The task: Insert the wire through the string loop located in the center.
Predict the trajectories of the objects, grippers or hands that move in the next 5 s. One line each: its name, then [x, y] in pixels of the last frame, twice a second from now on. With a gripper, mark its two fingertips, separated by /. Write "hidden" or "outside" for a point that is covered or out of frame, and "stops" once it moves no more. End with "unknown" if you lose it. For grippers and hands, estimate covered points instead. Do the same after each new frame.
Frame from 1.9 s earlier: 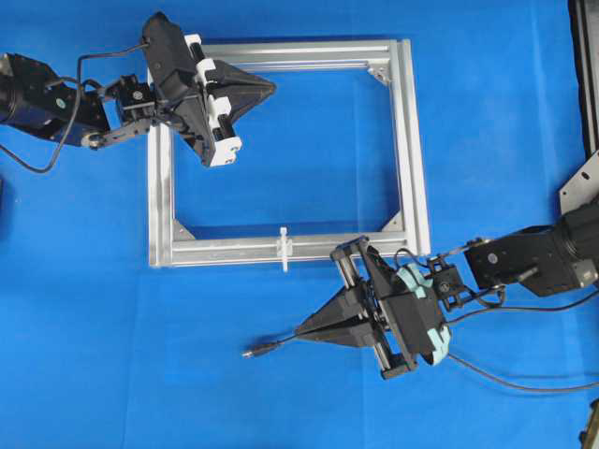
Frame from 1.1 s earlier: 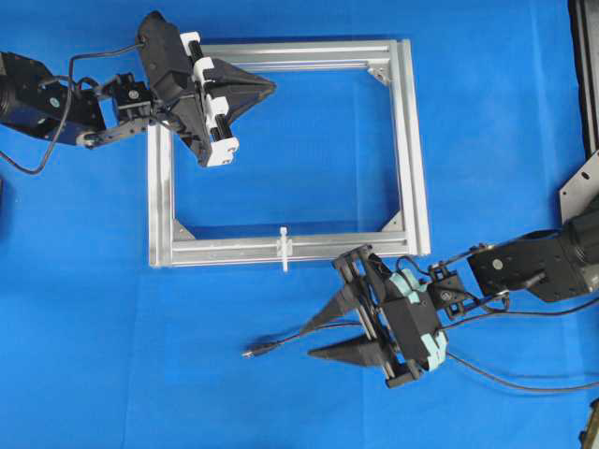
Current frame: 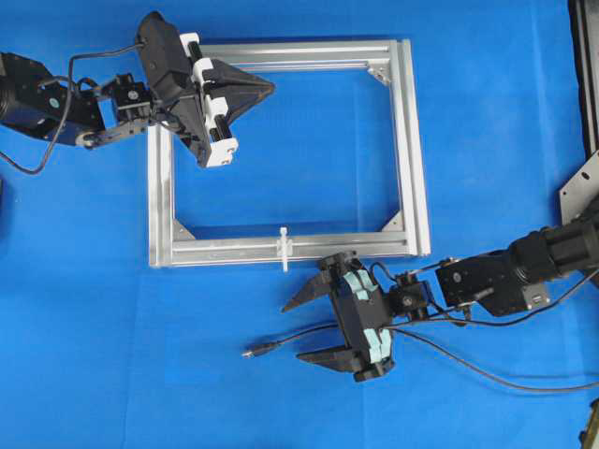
black wire with plug: [419, 340] [419, 340] [419, 337] [419, 334] [420, 332] [421, 332] [422, 332] [422, 332] [427, 329] [448, 312] [453, 296]
robot's right gripper: [297, 363]/[284, 314] [294, 356]/[285, 318] [291, 337]/[290, 336] [293, 339]/[292, 338] [296, 339]/[296, 337] [297, 339]/[296, 337] [298, 339]/[298, 337] [298, 339]/[298, 337] [300, 338]/[299, 336] [351, 320]/[351, 318] [365, 313]/[364, 311]

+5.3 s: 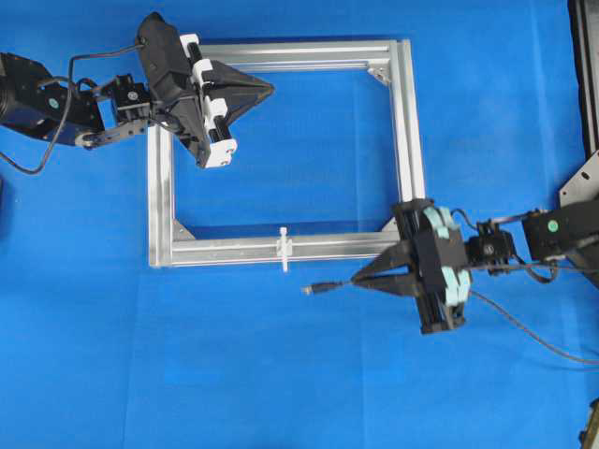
black wire with plug: [457, 286] [455, 267] [454, 266] [454, 266] [454, 266] [454, 266] [451, 268] [440, 274] [427, 281] [419, 285] [419, 285]
robot's left gripper: [268, 94]/[270, 98] [269, 97]/[270, 100] [269, 97]/[271, 101] [269, 97]/[271, 101] [269, 97]/[271, 101] [270, 98]/[271, 102] [270, 98]/[271, 102] [270, 98]/[271, 102] [270, 99]/[271, 103] [270, 99]/[271, 103] [274, 185]/[275, 189]
robot's right gripper: [357, 286]/[356, 284] [351, 254]/[350, 253] [350, 254]/[350, 252] [350, 254]/[350, 252] [350, 253]/[350, 252] [350, 254]/[350, 252] [348, 254]/[348, 252] [314, 259]/[314, 257] [288, 262]/[288, 261] stops

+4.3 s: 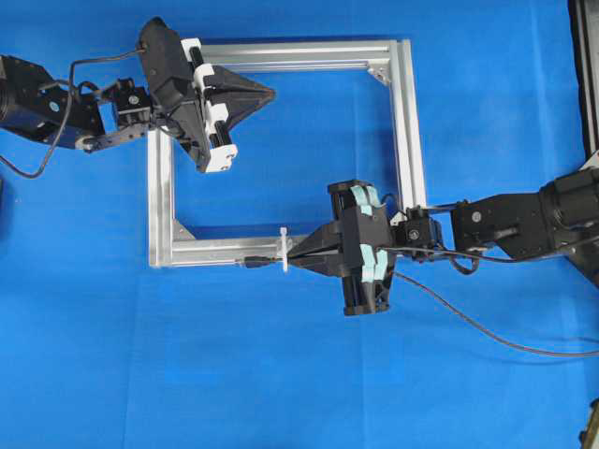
robot's left gripper: [270, 99]/[271, 103] [273, 136]/[274, 140] [264, 257]/[264, 261] [260, 267]/[260, 272] [264, 236]/[256, 299] [257, 240]/[251, 300] [258, 240]/[252, 300] [257, 240]/[251, 300] [257, 243]/[252, 297] [255, 265]/[254, 274] [255, 265]/[254, 274]

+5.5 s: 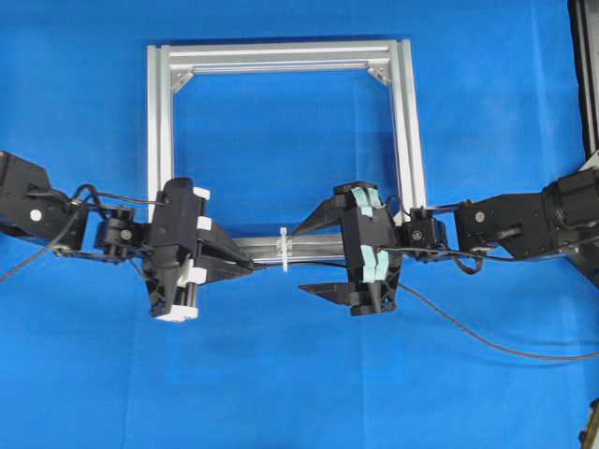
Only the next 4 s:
black wire with plug: [416, 294] [375, 311] [354, 300] stops
robot's left gripper: [244, 264]/[243, 273] [173, 257]/[171, 266] [126, 248]/[124, 257] [120, 245]/[118, 256] [120, 212]/[115, 264] [119, 208]/[112, 262] stops
robot's right gripper: [298, 291]/[295, 235] [304, 289]/[300, 233] [304, 290]/[300, 233] [304, 290]/[300, 234] [304, 290]/[300, 233] [303, 285]/[299, 226] [310, 279]/[305, 217] stops

